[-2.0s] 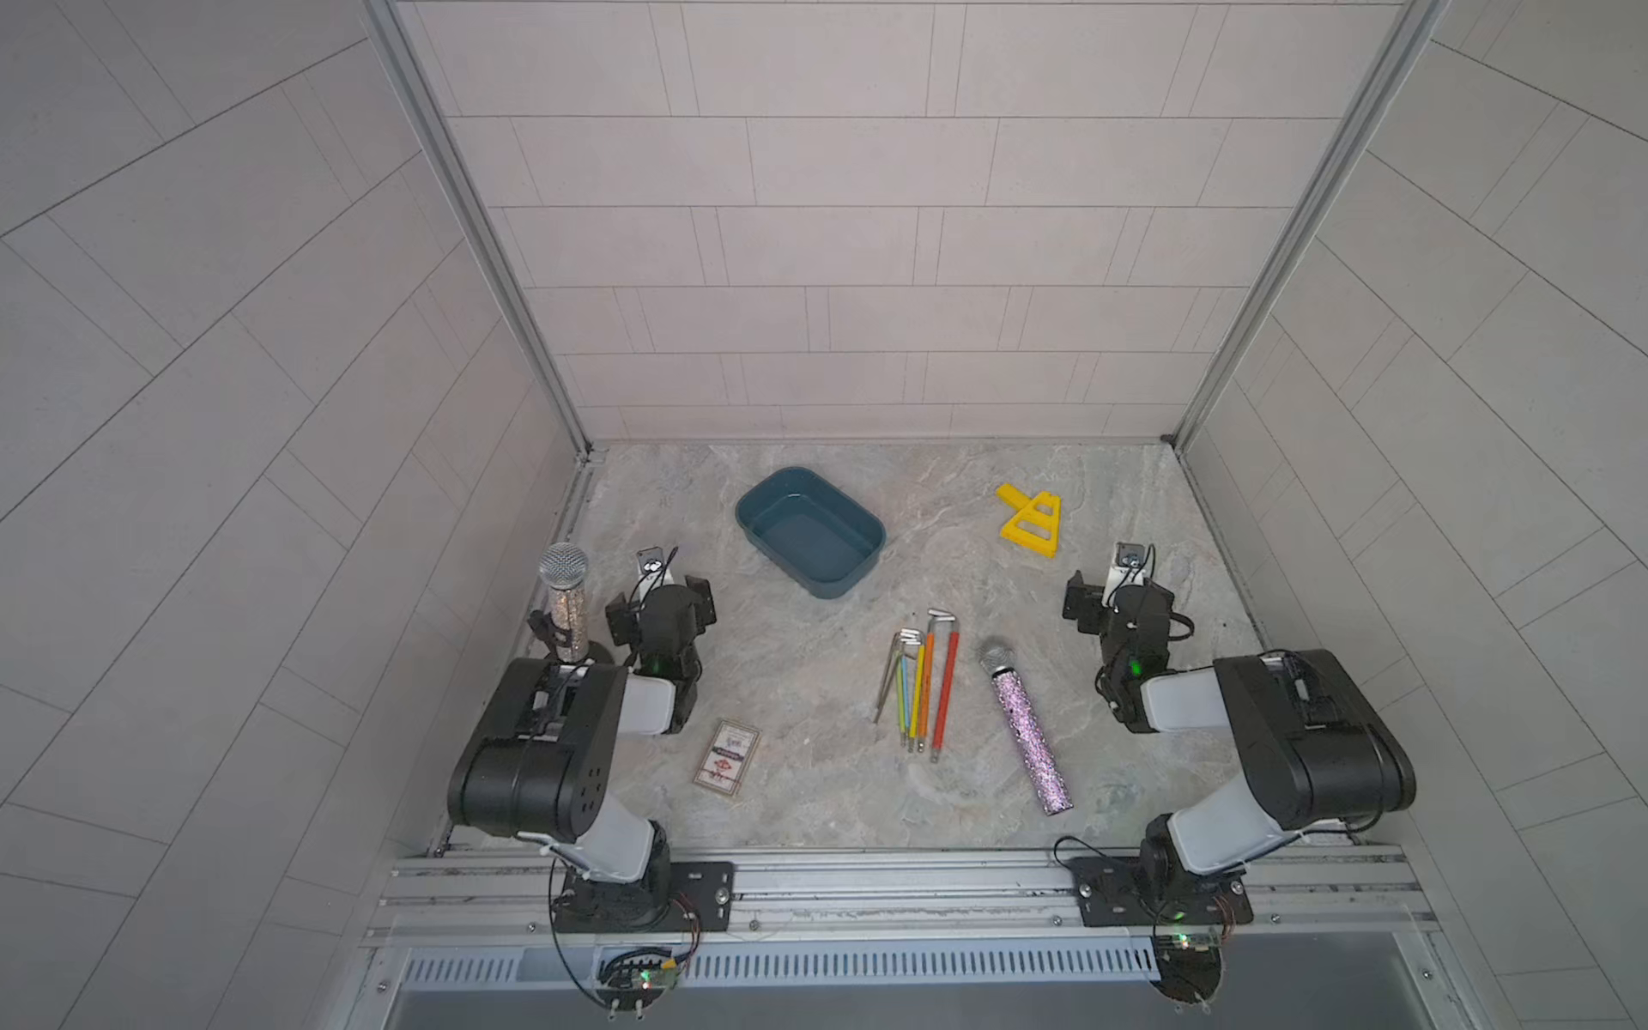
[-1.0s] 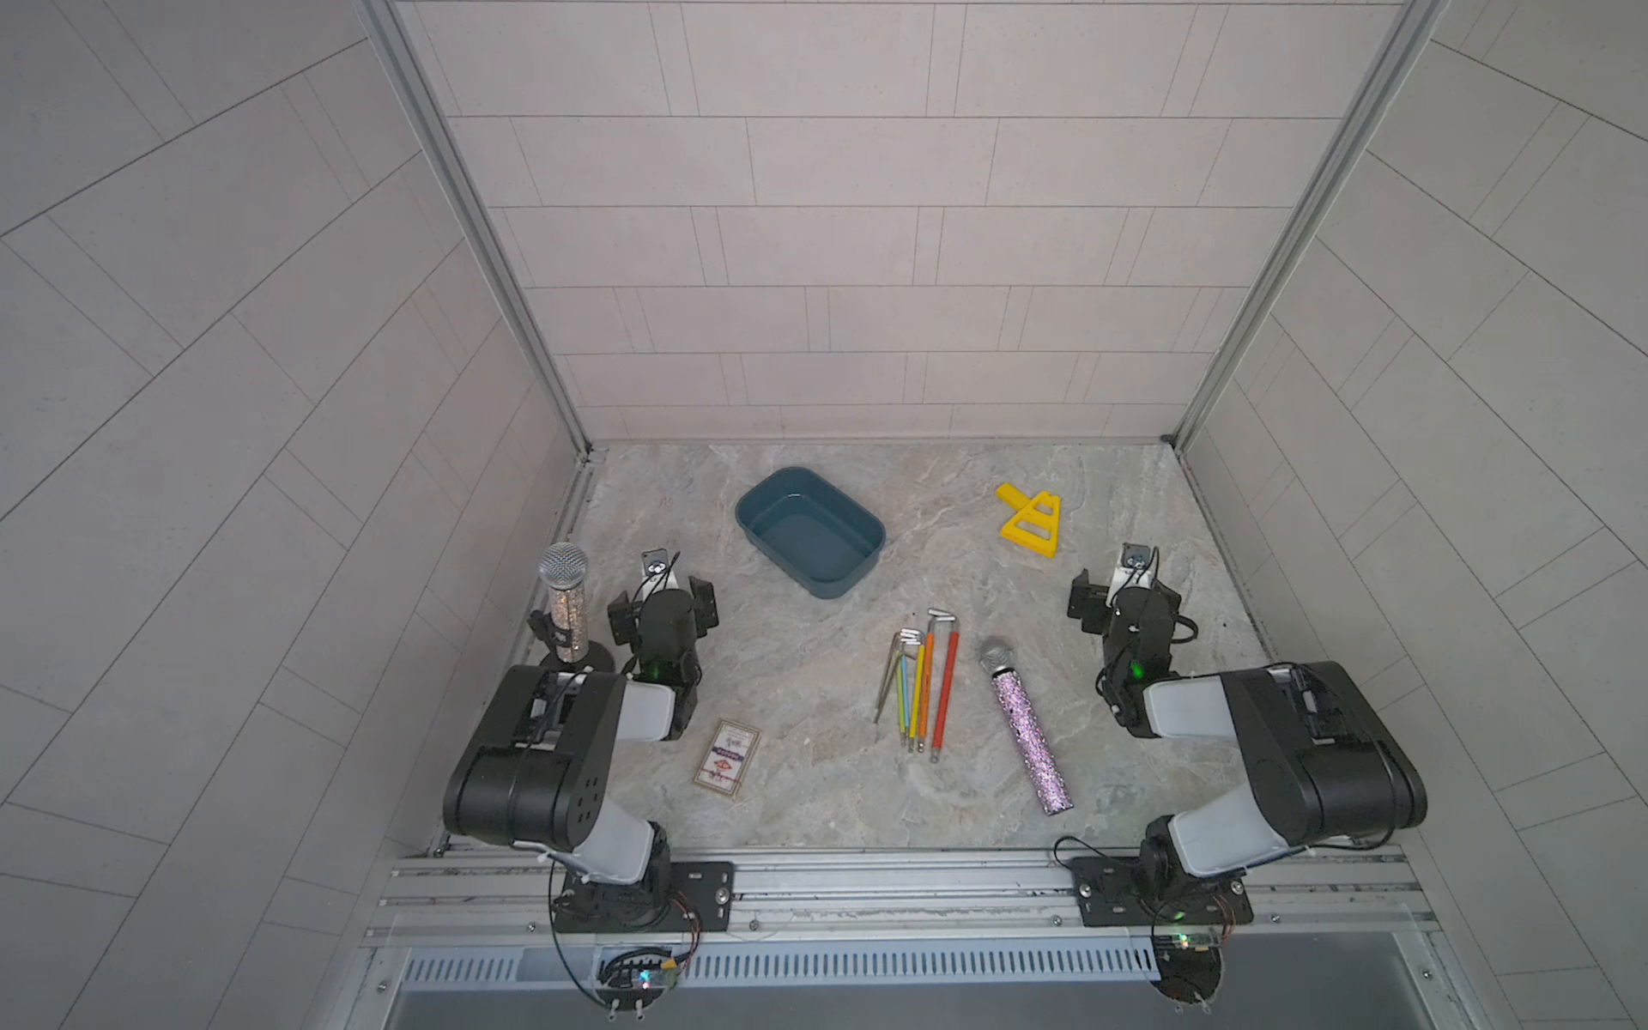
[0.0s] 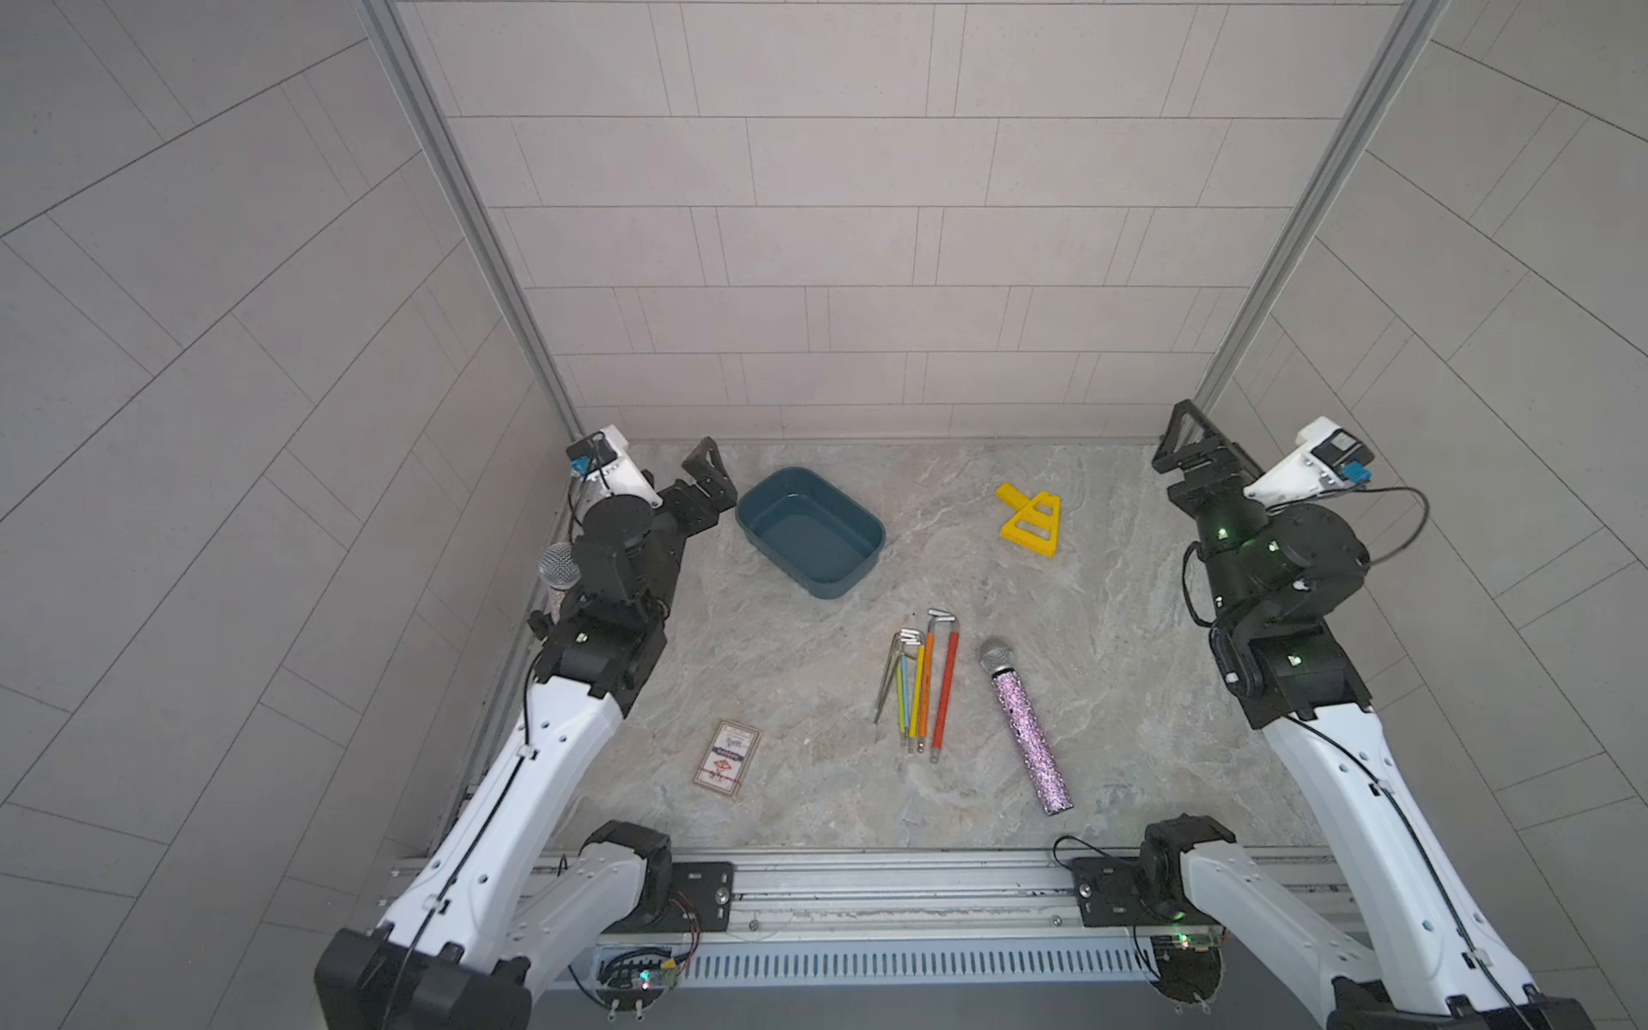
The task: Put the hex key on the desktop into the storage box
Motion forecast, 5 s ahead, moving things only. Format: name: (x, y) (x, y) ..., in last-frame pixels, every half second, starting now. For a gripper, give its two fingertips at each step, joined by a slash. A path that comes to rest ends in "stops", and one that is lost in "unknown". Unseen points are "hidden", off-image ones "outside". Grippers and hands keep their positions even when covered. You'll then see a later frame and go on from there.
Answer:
teal storage box: (809, 530) (809, 530) (809, 530) (816, 536) (825, 566) (807, 617) (813, 664) (821, 682) stops
left gripper: (659, 479)/(711, 438) (742, 528)/(773, 551) (760, 538)/(791, 541) (776, 557)/(791, 550) (774, 580)/(785, 575) (751, 629)/(762, 626) (750, 683)/(761, 680) (756, 705)/(766, 703) (747, 718)/(763, 718) (737, 718)/(767, 718) (717, 693)/(753, 693)
right gripper: (1185, 399)/(1231, 456) (1084, 525)/(1094, 554) (1082, 554)/(1092, 584) (1075, 565)/(1086, 596) (1070, 569)/(1081, 600) (1056, 579)/(1069, 610) (1017, 616)/(1034, 646) (983, 659)/(1008, 680) (961, 684)/(991, 693) (941, 687)/(971, 692) (935, 684)/(962, 687)

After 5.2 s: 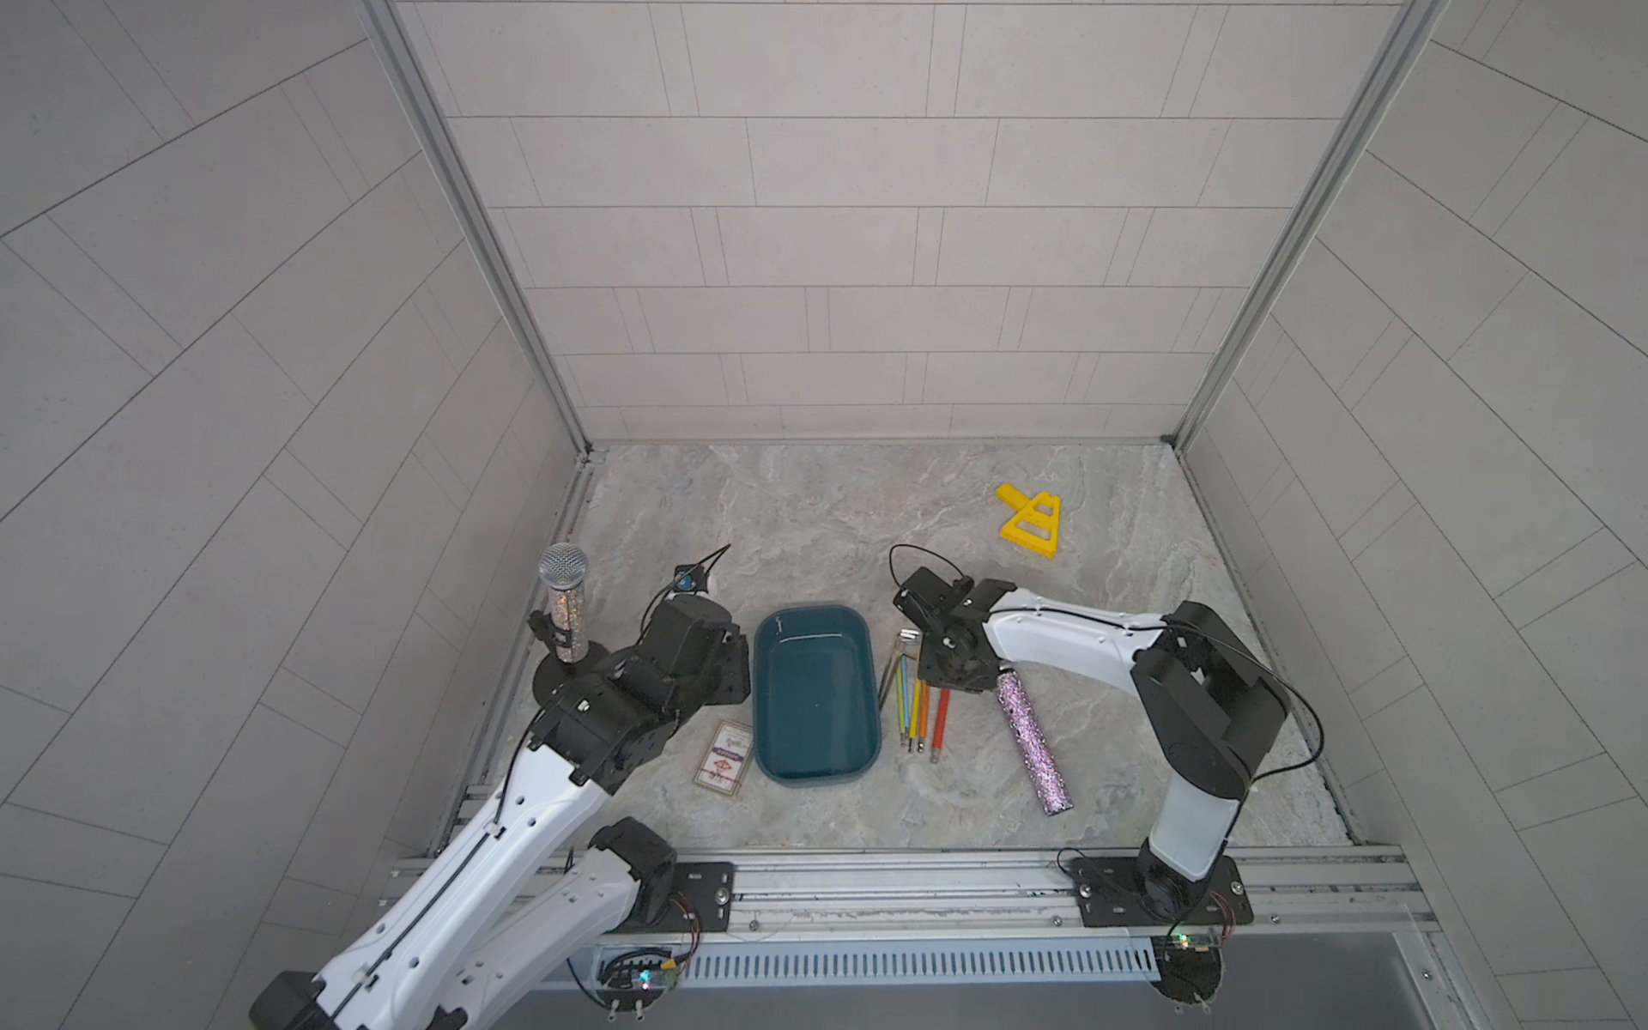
red hex key: (945, 682) (948, 680) (960, 667) (878, 664) (833, 669) (832, 683) (830, 697) stops
right gripper: (932, 682)/(958, 685) (940, 679)/(955, 682) (955, 664)/(968, 664) (875, 671)/(888, 669) (830, 678)/(843, 676) (825, 687)/(841, 684) (821, 695)/(838, 692) (829, 680)/(850, 678) (888, 655)/(911, 655) (917, 668)/(938, 668) (919, 676)/(938, 676)

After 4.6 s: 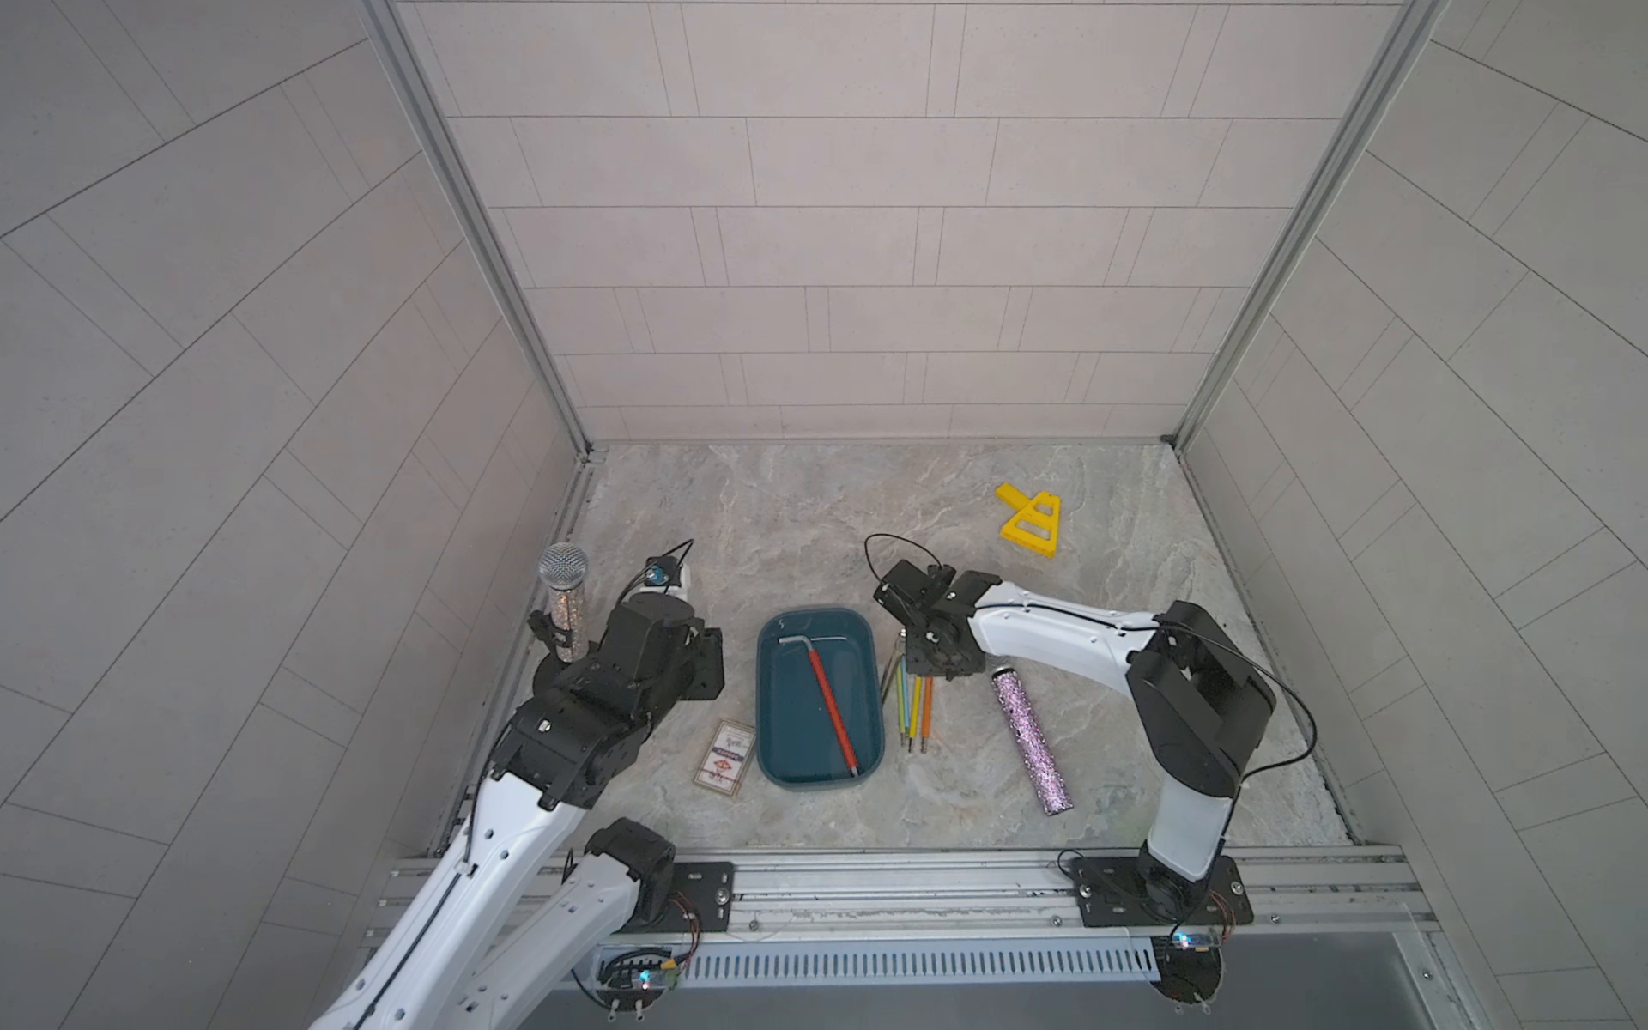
orange hex key: (927, 680) (927, 680) (935, 683) (921, 666) (863, 662) (826, 687) (825, 701) (817, 709) stops
left gripper: (680, 680)/(718, 680) (680, 680)/(718, 680) (680, 680)/(718, 680) (680, 680)/(718, 680) (680, 680)/(718, 680) (680, 680)/(718, 680) (680, 680)/(718, 680) (680, 680)/(718, 680) (680, 680)/(718, 680) (700, 643)/(741, 647) (704, 633)/(745, 639)
right gripper: (919, 672)/(940, 672) (919, 678)/(938, 678) (929, 680)/(942, 680) (916, 669)/(928, 669) (859, 670)/(872, 668) (824, 695)/(837, 692) (820, 705)/(833, 703) (814, 706)/(836, 704) (842, 683)/(866, 682) (889, 663)/(912, 663) (899, 674)/(924, 674)

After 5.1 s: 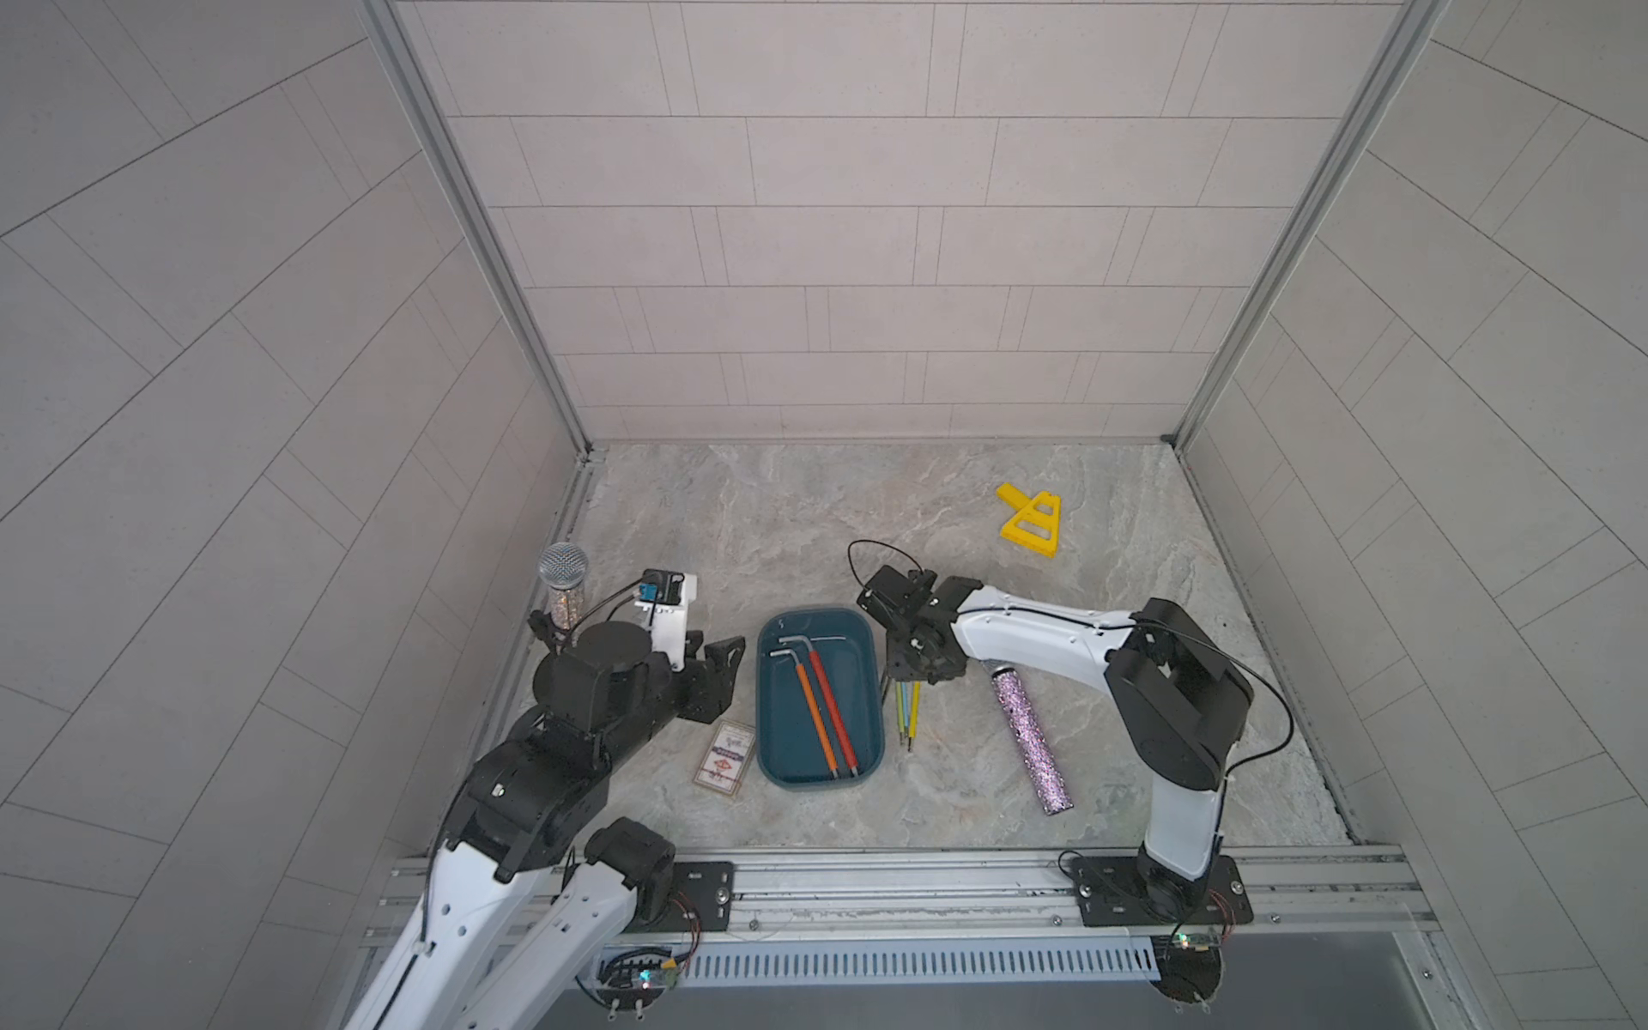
yellow hex key: (917, 690) (917, 690) (917, 688) (913, 665) (861, 663) (834, 690) (824, 704) stops
left gripper: (703, 633)/(744, 639) (721, 644)/(757, 659) (729, 657)/(760, 680) (729, 658)/(760, 678) (724, 671)/(755, 684) (718, 682)/(749, 694) stops
right gripper: (899, 677)/(924, 677) (901, 682)/(924, 682) (912, 677)/(924, 677) (908, 656)/(919, 656) (854, 655)/(867, 653) (827, 686)/(839, 683) (814, 700)/(831, 698) (811, 696)/(833, 694) (837, 676)/(860, 674) (889, 673)/(912, 673) (893, 689)/(914, 689)

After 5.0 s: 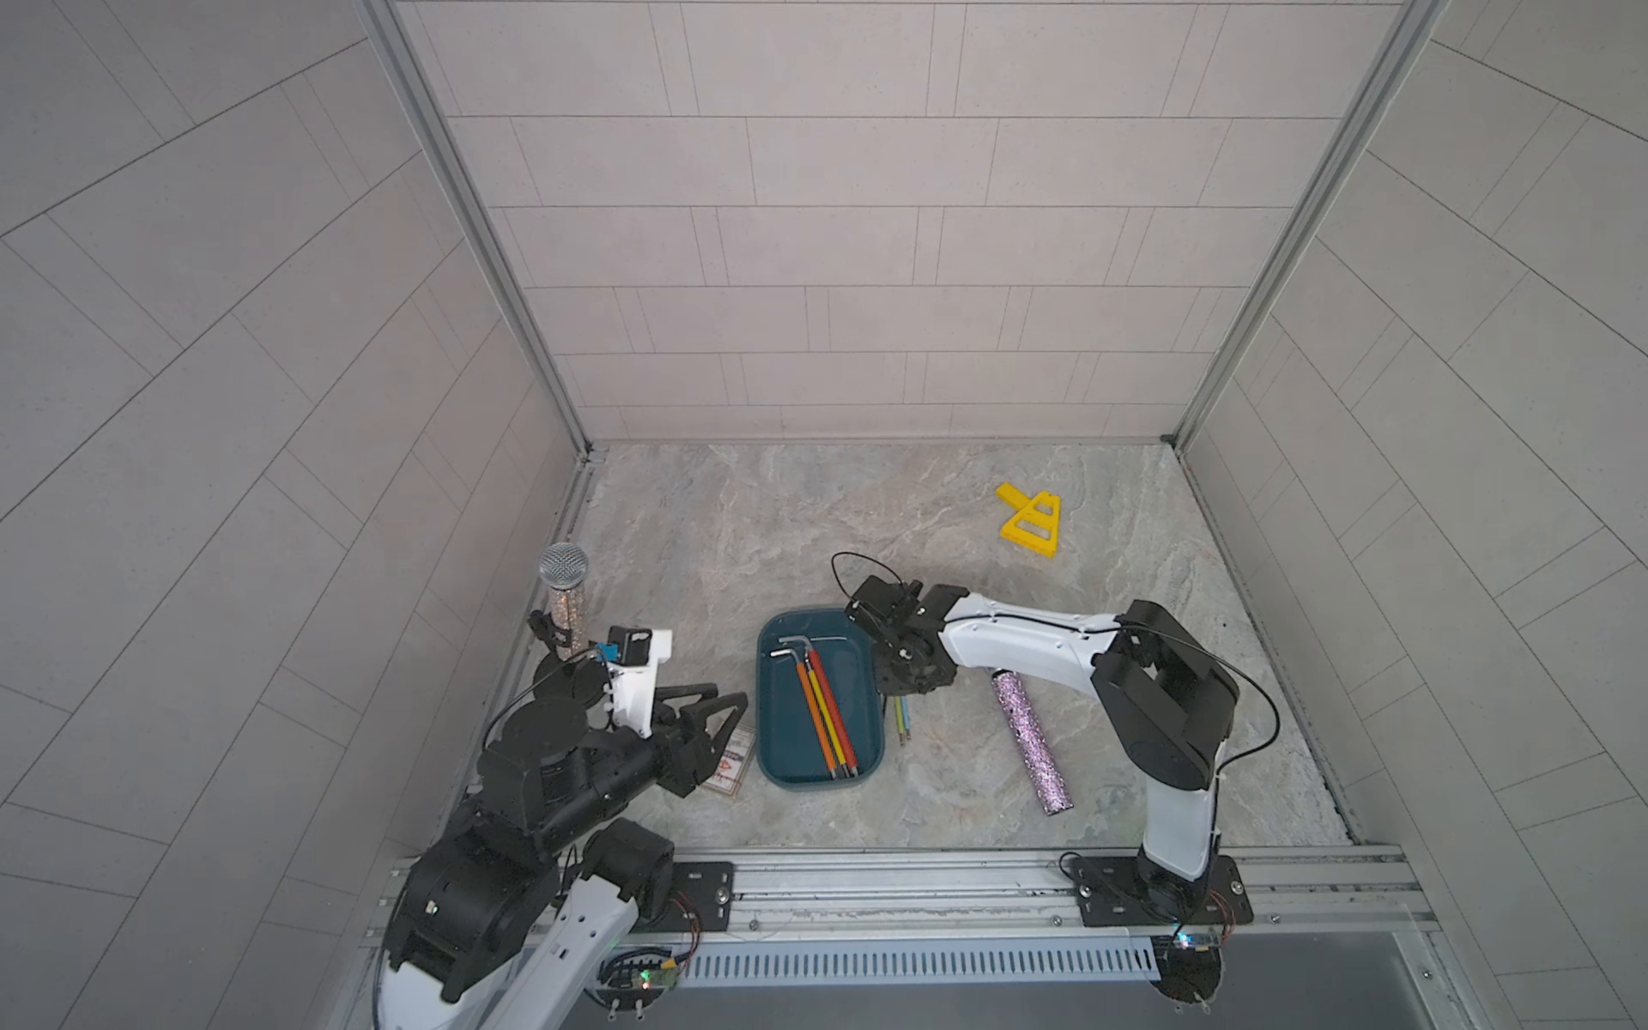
blue hex key: (904, 688) (905, 687) (912, 684) (930, 672) (907, 657) (841, 673) (841, 695) stops
right gripper: (894, 690)/(914, 690) (898, 692)/(914, 692) (907, 689)/(918, 689) (924, 678)/(937, 678) (903, 666)/(916, 665) (838, 685)/(851, 683) (836, 703)/(849, 701) (835, 706)/(854, 703) (834, 703)/(855, 701) (863, 680)/(884, 679) (885, 669)/(906, 668)

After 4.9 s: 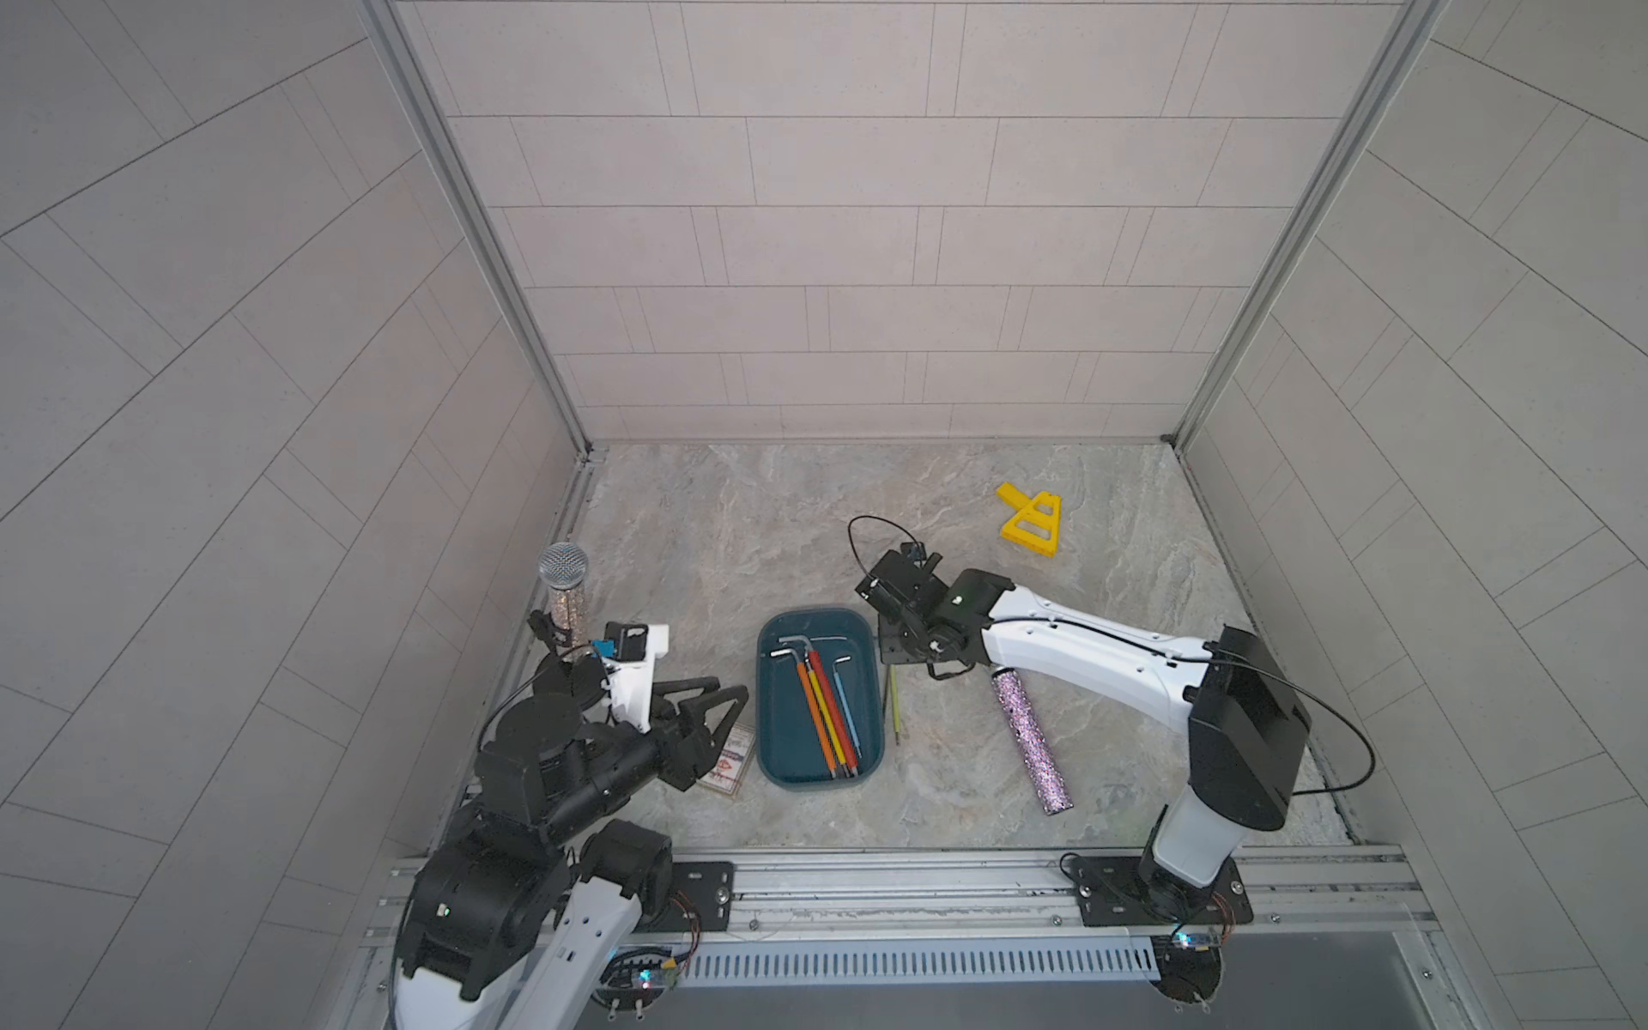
green hex key: (894, 695) (894, 695) (896, 695) (901, 695) (913, 692) (924, 678) (930, 669) (930, 671) (918, 665) (877, 671) (838, 702)
dark gray hex key: (888, 677) (888, 677) (890, 677) (892, 677) (899, 675) (906, 667) (909, 662) (912, 659) (905, 650) (891, 641) hidden
right gripper: (886, 662)/(906, 662) (884, 688)/(904, 685) (888, 694)/(905, 693) (894, 695)/(909, 695) (908, 692)/(921, 692) (918, 678)/(932, 678) (922, 667)/(937, 667) (922, 670)/(936, 670) (913, 668)/(925, 668) (873, 678)/(886, 677) (833, 710)/(845, 707)

